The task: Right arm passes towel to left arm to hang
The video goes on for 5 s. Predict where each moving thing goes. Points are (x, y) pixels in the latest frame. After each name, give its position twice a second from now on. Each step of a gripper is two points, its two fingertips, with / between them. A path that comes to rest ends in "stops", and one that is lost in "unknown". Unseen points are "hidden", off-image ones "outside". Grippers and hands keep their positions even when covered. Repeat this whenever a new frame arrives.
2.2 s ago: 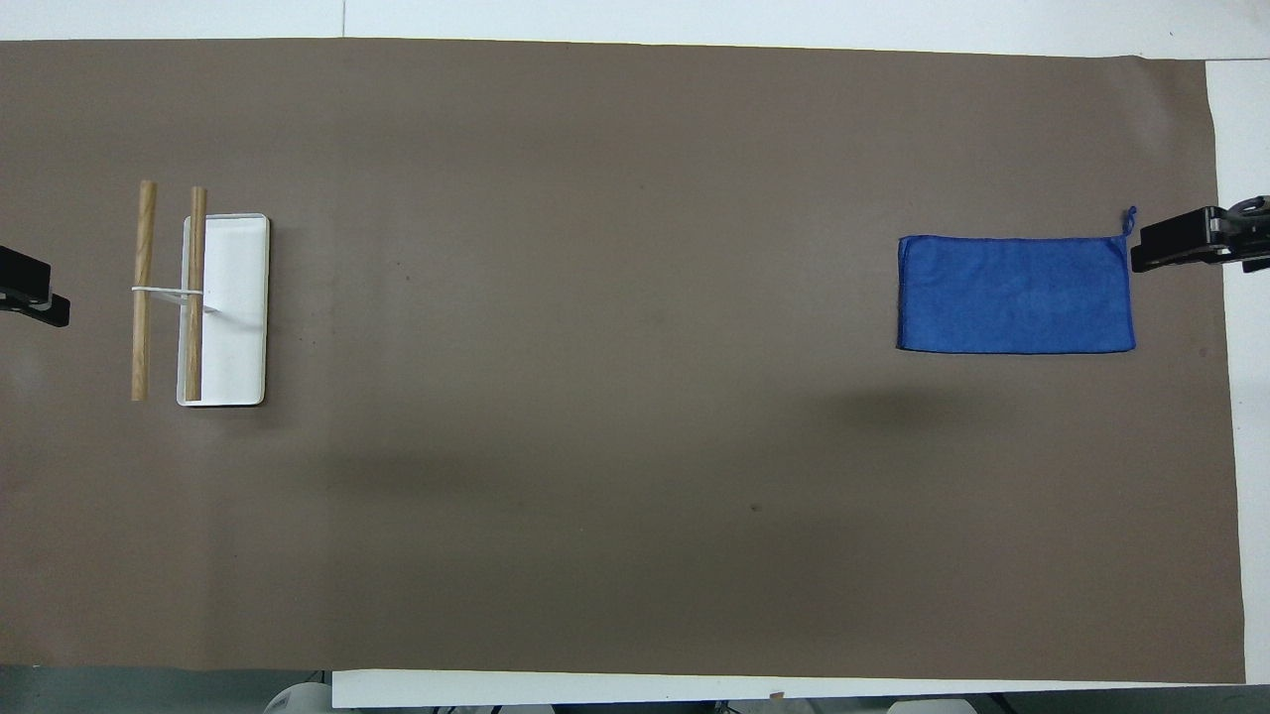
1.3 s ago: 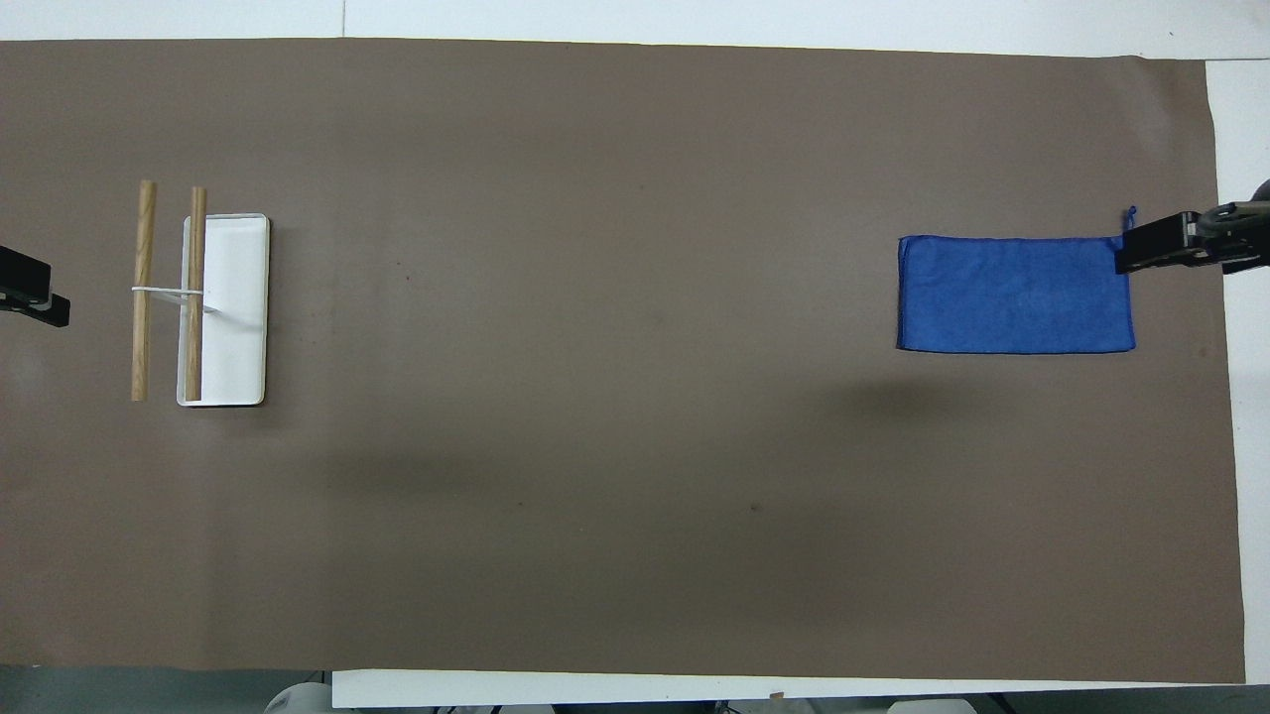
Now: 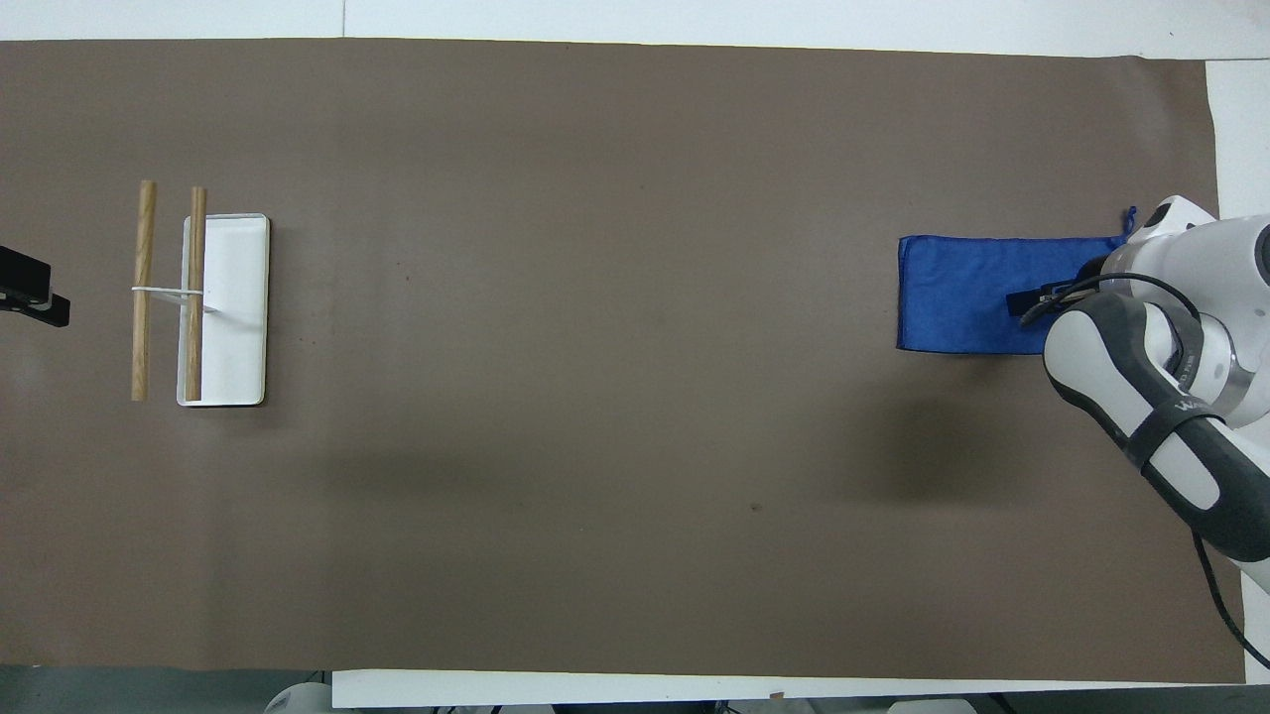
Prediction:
blue towel: (1016, 294) (1016, 297) (989, 301) (856, 320) (707, 341) (508, 351) (432, 335) stops
robot's left gripper: (57, 312)/outside (57, 312)/outside (57, 312)/outside (57, 312)/outside (67, 278)/outside (206, 221)/(171, 316) (301, 268)/(303, 362) (351, 272)/(360, 367) (388, 294)/(396, 373) (399, 316)/(401, 332) (398, 317)/(398, 319)
robot's right gripper: (1077, 293)/(1011, 305) (1047, 295)/(1024, 299) (1020, 296)/(1012, 297) (913, 298)/(904, 296) (725, 306)/(717, 299) (538, 316)/(532, 306) (471, 306)/(467, 294) stops

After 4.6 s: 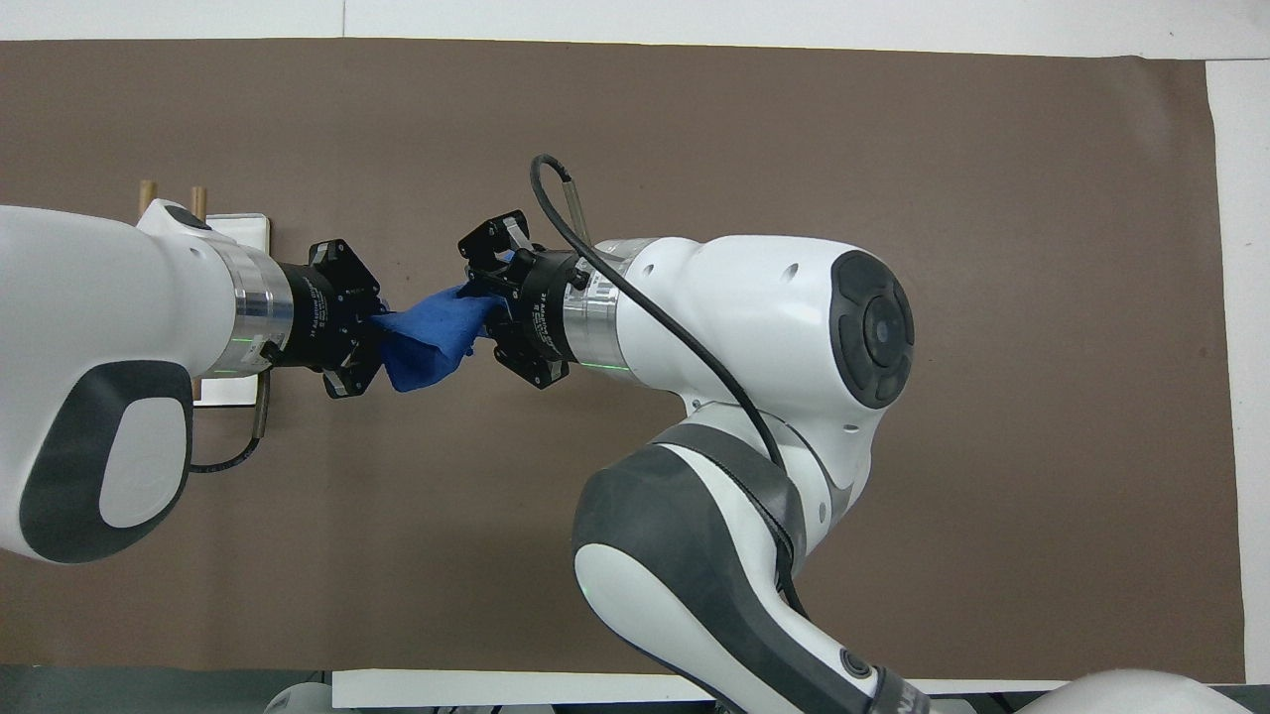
blue towel: (431, 337) (431, 333) (443, 345) (358, 298) (241, 269) (195, 257) (165, 250) (149, 252) (175, 264) (179, 266) (187, 271)
robot's left gripper: (399, 320)/(400, 322) (398, 316)/(398, 319) (393, 302)/(393, 304) (296, 254)/(296, 256) (187, 236)/(187, 238) (122, 222)/(122, 224) (70, 184)/(70, 186) (25, 193)/(24, 195) (58, 229)/(58, 231) (75, 248)/(73, 254) (52, 235)/(35, 285)
robot's right gripper: (468, 304)/(464, 292) (469, 307)/(463, 290) (494, 347)/(454, 263) (643, 344)/(566, 300) (928, 285)/(838, 283) (1116, 231)/(1013, 229) (1226, 232)/(1116, 236) (1253, 239)/(1143, 248) stops

